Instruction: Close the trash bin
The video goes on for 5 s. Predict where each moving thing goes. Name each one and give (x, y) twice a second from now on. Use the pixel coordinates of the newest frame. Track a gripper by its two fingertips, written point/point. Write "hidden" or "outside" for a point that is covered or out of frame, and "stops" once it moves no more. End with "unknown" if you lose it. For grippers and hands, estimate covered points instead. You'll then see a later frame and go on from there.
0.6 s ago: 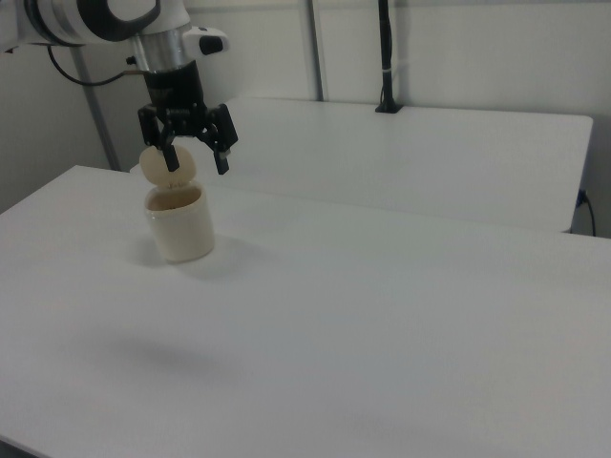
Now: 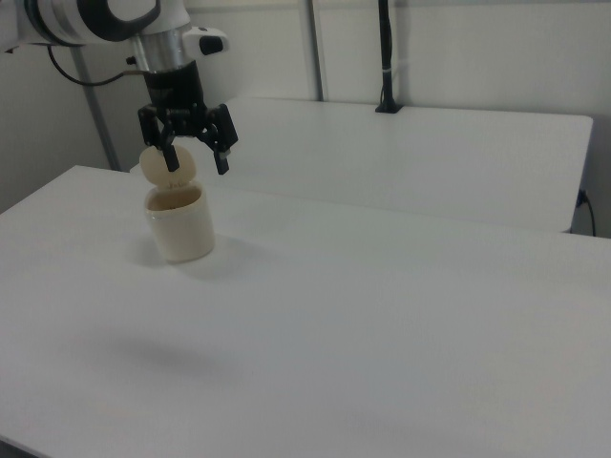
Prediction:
cream trash bin lid: (168, 166) (168, 166) (168, 166) (168, 166) (168, 166) (168, 166) (168, 166) (168, 168) (171, 180) (173, 190) (174, 197)
gripper: (224, 172)/(179, 170) (221, 176)/(183, 174) (203, 182)/(201, 182) (207, 168)/(206, 168) (181, 136)/(180, 136) (160, 123)/(158, 123) (169, 132)/(167, 132) (167, 150)/(166, 150) (168, 170)/(167, 170) (175, 191)/(174, 192) (178, 201)/(177, 201)

